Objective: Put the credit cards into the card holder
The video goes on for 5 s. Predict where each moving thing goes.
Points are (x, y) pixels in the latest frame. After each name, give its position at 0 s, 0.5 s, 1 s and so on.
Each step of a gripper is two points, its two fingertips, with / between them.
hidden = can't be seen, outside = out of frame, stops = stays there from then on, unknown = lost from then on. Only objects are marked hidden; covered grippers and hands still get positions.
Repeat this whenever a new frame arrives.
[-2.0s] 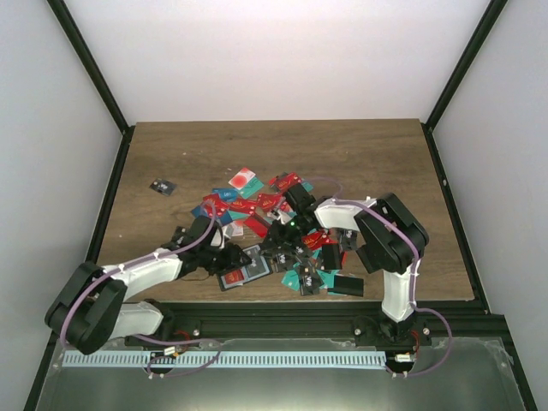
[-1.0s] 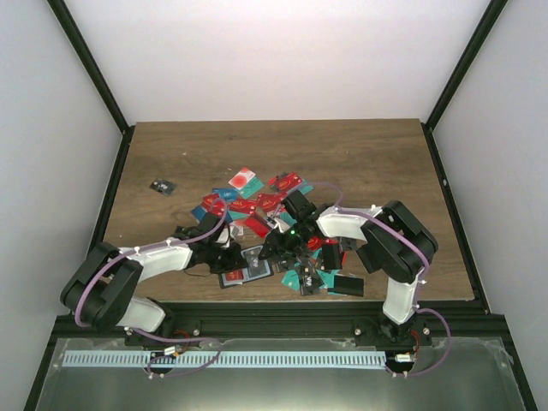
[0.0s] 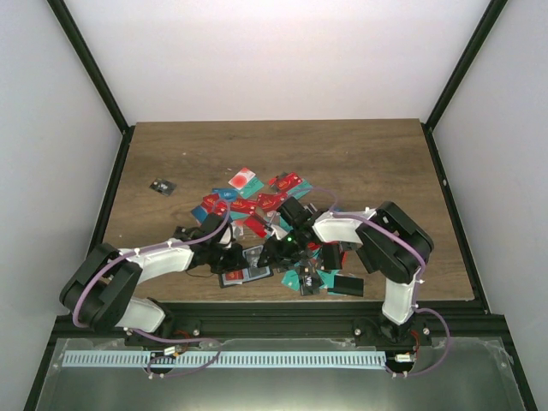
robot's left gripper: (248, 265)/(248, 265) (248, 265)/(248, 265) (248, 265)/(248, 265) (248, 265)/(248, 265) (248, 265)/(248, 265) (248, 265)/(248, 265) (248, 265)/(249, 265) (248, 265)/(248, 265) (243, 265)/(243, 265) (226, 263)/(232, 261) (227, 263)/(231, 261)
robot's right gripper: (258, 266)/(267, 267) (258, 266)/(267, 266) (257, 266)/(266, 265) (253, 262)/(263, 261) (252, 263)/(262, 260) (252, 260)/(263, 257) (251, 259)/(262, 256) (247, 263)/(258, 260) (240, 265)/(251, 262) (233, 263)/(244, 261) (231, 263)/(243, 260)

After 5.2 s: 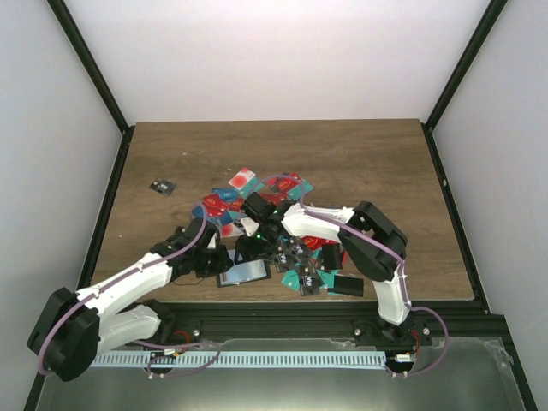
robot's left gripper: (231, 264)/(233, 264) (234, 265)/(238, 264) (262, 253)/(266, 252) (250, 241)/(257, 240) (232, 268)/(240, 267) (248, 261)/(255, 259) (273, 251)/(279, 250) (247, 225)/(255, 224) (238, 252)/(243, 252) (231, 256)/(236, 255) (226, 259)/(231, 258)
robot's right gripper: (236, 263)/(247, 260) (251, 252)/(263, 250) (267, 244)/(280, 243) (259, 248)/(270, 247) (246, 256)/(256, 256) (253, 245)/(263, 246) (269, 236)/(280, 238) (270, 230)/(280, 232) (253, 249)/(265, 250) (239, 257)/(253, 256) (235, 257)/(246, 257)

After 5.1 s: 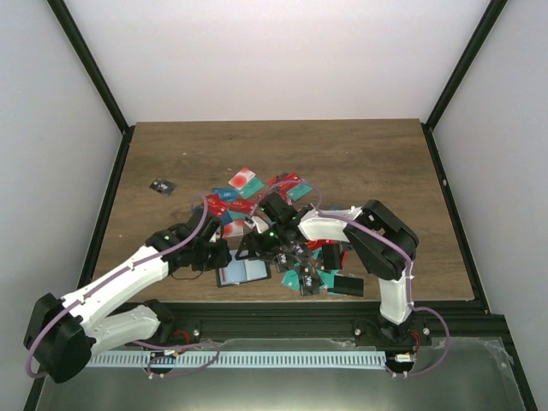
black VIP card: (308, 281) (310, 283) (310, 283) (310, 283) (310, 283) (310, 283) (310, 283) (310, 283) (307, 284) (301, 286) (297, 288)
robot's left gripper: (225, 259)/(231, 258) (227, 262)/(233, 261) (239, 236)/(246, 235) (248, 227)/(255, 225) (252, 230)/(258, 228) (254, 231)/(258, 229) (270, 236)/(273, 234) (298, 235)/(301, 235) (311, 260)/(316, 261) (313, 267)/(317, 268) (310, 270)/(316, 272)
robot's right gripper: (237, 257)/(249, 257) (257, 240)/(270, 241) (262, 223)/(275, 225) (257, 207)/(270, 211) (258, 219)/(269, 222) (260, 220)/(268, 227) (260, 223)/(266, 231) (301, 221)/(312, 227) (321, 273)/(335, 280) (315, 299)/(328, 308) (310, 298)/(322, 307)

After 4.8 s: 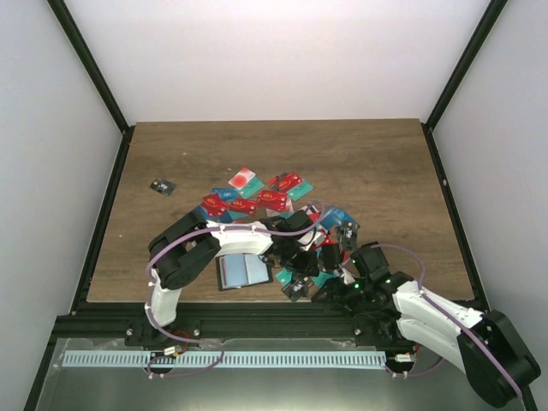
black VIP card: hidden hidden hidden hidden hidden (297, 275) (281, 271) (265, 266) (255, 265) (253, 266) (251, 268)
robot's left gripper: (313, 272)/(317, 273) (304, 261)/(311, 263) (293, 280)/(301, 282) (295, 290)/(304, 291) (295, 292)/(303, 293) (275, 255)/(289, 256) (228, 255)/(236, 253) (212, 270)/(216, 269) (215, 277)/(218, 276) (217, 279)/(220, 278) (221, 278)/(223, 278)
robot's right gripper: (312, 300)/(324, 310) (308, 294)/(319, 304) (303, 297)/(314, 307) (302, 296)/(309, 303) (305, 298)/(306, 298) (299, 276)/(299, 277) (279, 254)/(279, 254) (263, 256)/(263, 256) (258, 268)/(258, 268) (255, 268)/(255, 268) (254, 271)/(254, 271)

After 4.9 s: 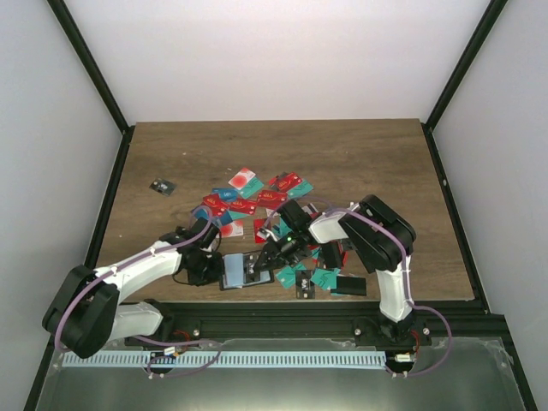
black VIP card: (252, 268) (247, 267) (243, 267) (239, 268) (237, 269) (239, 269) (239, 269) (238, 269) (238, 269) (236, 271) (233, 273)
robot's left gripper: (220, 279)/(222, 278) (223, 278)/(225, 277) (223, 278)/(225, 277) (223, 278)/(225, 277) (225, 265)/(227, 264) (230, 265)/(232, 264) (231, 267)/(232, 266) (229, 267)/(231, 266) (228, 267)/(229, 266) (223, 269)/(226, 267) (222, 269)/(226, 267)
robot's right gripper: (254, 271)/(254, 271) (250, 269)/(250, 269) (247, 268)/(247, 269) (242, 270)/(242, 270) (240, 271)/(240, 271) (239, 270)/(241, 272) (235, 267)/(242, 272) (242, 265)/(254, 266) (253, 261)/(253, 260) (240, 267)/(241, 267) (233, 270)/(233, 270)

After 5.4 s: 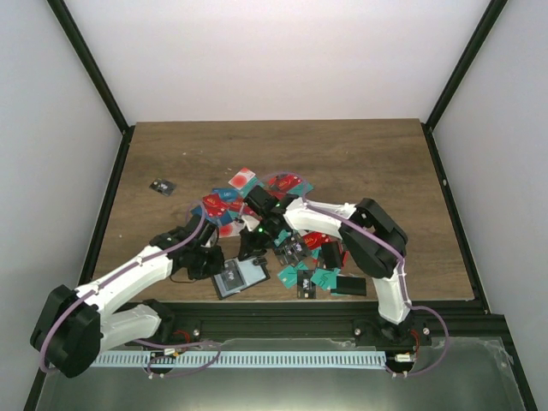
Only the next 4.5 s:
robot's left gripper: (221, 269)/(224, 268) (205, 283)/(208, 282) (210, 283)/(213, 282) (211, 282)/(213, 281) (218, 265)/(220, 265) (280, 255)/(283, 255) (307, 258)/(310, 258) (311, 262)/(314, 263) (307, 273)/(310, 274) (306, 275)/(309, 276)
robot's right gripper: (240, 260)/(240, 260) (246, 271)/(246, 271) (239, 273)/(240, 273) (240, 273)/(241, 273) (248, 257)/(257, 255) (302, 275)/(320, 278) (309, 292)/(327, 300) (309, 292)/(330, 302) (306, 293)/(327, 304) (304, 299)/(319, 309)

